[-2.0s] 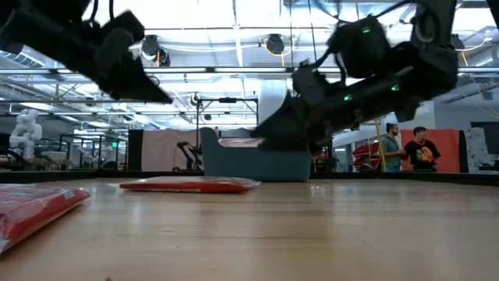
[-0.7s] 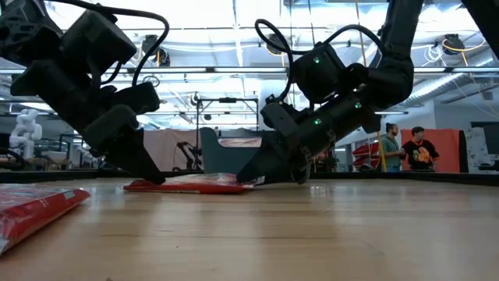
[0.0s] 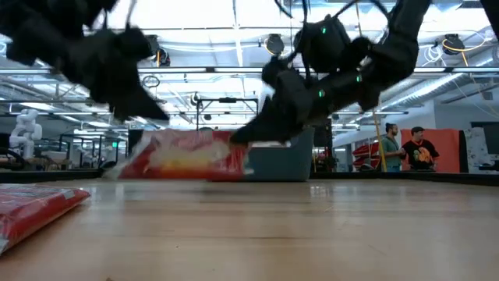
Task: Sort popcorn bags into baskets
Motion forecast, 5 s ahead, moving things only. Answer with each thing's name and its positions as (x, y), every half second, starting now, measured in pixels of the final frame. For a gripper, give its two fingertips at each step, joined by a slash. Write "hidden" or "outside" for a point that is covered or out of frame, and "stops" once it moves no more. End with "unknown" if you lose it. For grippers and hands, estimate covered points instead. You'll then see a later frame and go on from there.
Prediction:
red popcorn bag: (186, 155) (215, 109) (230, 111) (242, 126) (245, 131) (242, 125) (240, 100) (240, 71) (244, 82) (245, 103) (244, 116)
robot's left gripper: (169, 124)/(168, 120) (181, 61)/(181, 49) (221, 73)/(223, 61) (240, 103)/(244, 97) (241, 124)/(242, 121) (241, 121)/(241, 120) (234, 89)/(234, 88) (239, 57)/(240, 57) (246, 72)/(246, 71) (244, 102)/(243, 102) (242, 112)/(242, 112)
robot's right gripper: (234, 142)/(234, 142) (250, 91)/(250, 91) (262, 86)/(262, 86) (269, 98)/(269, 98) (272, 101)/(272, 101) (276, 97)/(275, 94) (314, 93)/(310, 91) (328, 115)/(322, 114) stops

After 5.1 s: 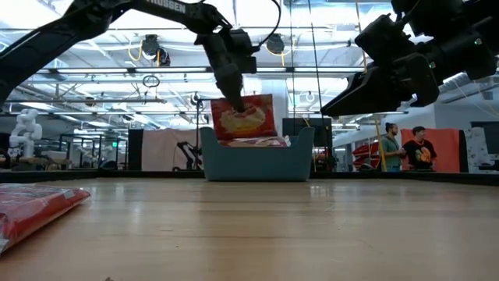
red popcorn bag: (244, 118) (251, 138) (254, 141) (254, 141) (254, 141) (254, 141) (252, 143) (252, 143) stops
robot's left gripper: (243, 113)/(243, 112) (247, 114)/(248, 114) (255, 114)/(255, 112) (229, 128)/(229, 128) (199, 85)/(199, 85) (198, 85)/(198, 84) (201, 71)/(201, 71) (201, 71)/(201, 70) (201, 66)/(201, 65) (204, 59)/(204, 58) (204, 59)/(204, 58)
robot's right gripper: (328, 112)/(323, 111) (328, 112)/(323, 111) (322, 117)/(320, 114) (281, 142)/(282, 138) (266, 139)/(266, 137) (266, 142)/(266, 142) (272, 141)/(272, 140) (273, 139)/(273, 139) (273, 131)/(273, 131) (261, 129)/(261, 129) (260, 141)/(260, 141)

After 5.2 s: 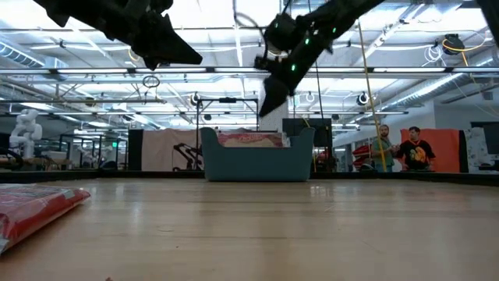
red popcorn bag: (20, 208) (20, 208) (20, 208) (20, 208) (22, 208) (24, 209) (56, 205) (112, 191) (138, 172) (144, 179) (143, 190)
robot's left gripper: (203, 61)/(203, 60) (174, 93)/(173, 88) (100, 121)/(74, 100) (21, 120)/outside outside outside outside (60, 181)/(59, 182) (133, 149)/(133, 149) (154, 139)/(154, 140) (147, 164)/(138, 169)
robot's right gripper: (260, 119)/(260, 118) (288, 85)/(288, 85) (320, 90)/(320, 90) (337, 78)/(336, 78) (330, 87)/(330, 87) (328, 89)/(328, 90) (326, 88)/(326, 89) (325, 79)/(324, 80) (310, 79)/(300, 83) (204, 180)/(211, 155) (227, 169)/(226, 148)

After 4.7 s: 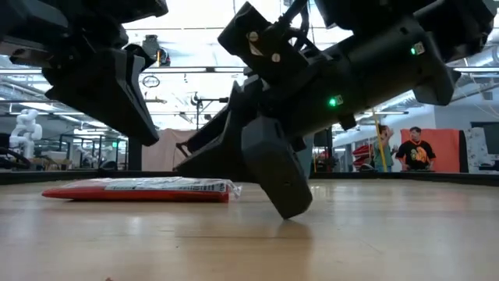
red popcorn bag: (143, 190) (143, 190) (152, 188) (156, 175) (155, 167) (159, 159) (195, 130) (246, 114) (272, 50) (291, 2) (312, 0)
robot's left gripper: (154, 141)/(154, 141) (154, 164)/(137, 183) (153, 199)/(147, 208) (162, 160)/(162, 160) (164, 146)/(164, 146) (182, 90)/(179, 88) (166, 41)/(170, 35) (152, 51)/(161, 45) (166, 50)/(177, 44) (214, 45)/(227, 38) (282, 12)/outside
robot's right gripper: (194, 179)/(200, 155) (252, 160)/(246, 141) (280, 175)/(270, 155) (260, 171)/(248, 140) (214, 175)/(210, 151) (213, 155)/(212, 155) (241, 112)/(241, 112) (289, 90)/(289, 91) (308, 31)/(308, 31) outside outside

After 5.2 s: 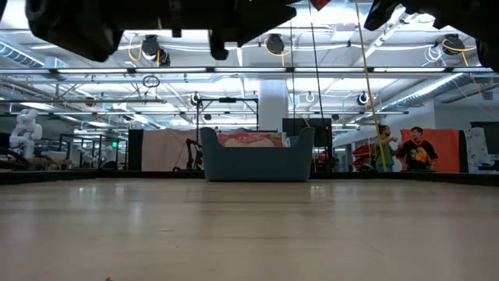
red popcorn bag: (320, 0) (321, 0) (313, 0) (281, 16) (244, 53) (227, 81) (220, 87) (222, 88) (225, 89) (258, 63) (294, 26)
robot's left gripper: (294, 8)/outside outside outside outside (223, 55)/(223, 52) (199, 82)/(199, 79) (192, 88)/(192, 85) (196, 84)/(196, 81) (197, 81)/(197, 78) (204, 51)/(210, 34) (201, 34)/(207, 21)
robot's right gripper: outside outside outside (348, 7)/(343, 22) outside outside (242, 0)/(244, 17) (254, 35)/(249, 51) (253, 45)/(253, 46) (277, 37)/(276, 38) outside

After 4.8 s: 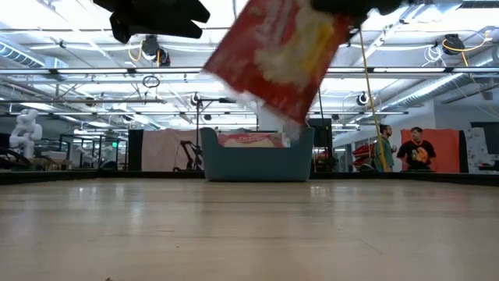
red popcorn bag: (282, 43) (312, 0) (327, 0) (324, 0) (325, 0) (326, 0) (324, 0) (311, 21) (286, 56) stops
robot's left gripper: (202, 34)/(209, 18) (198, 40)/(205, 28) (216, 12)/outside (248, 14)/outside (259, 28)/outside outside (289, 2)/outside (272, 36)/(273, 34) (245, 62)/(246, 60) stops
robot's right gripper: (311, 3)/(310, 5) outside outside outside outside outside outside outside/(350, 6) outside/(334, 14) (299, 13)/(295, 21) (300, 42)/(295, 47)

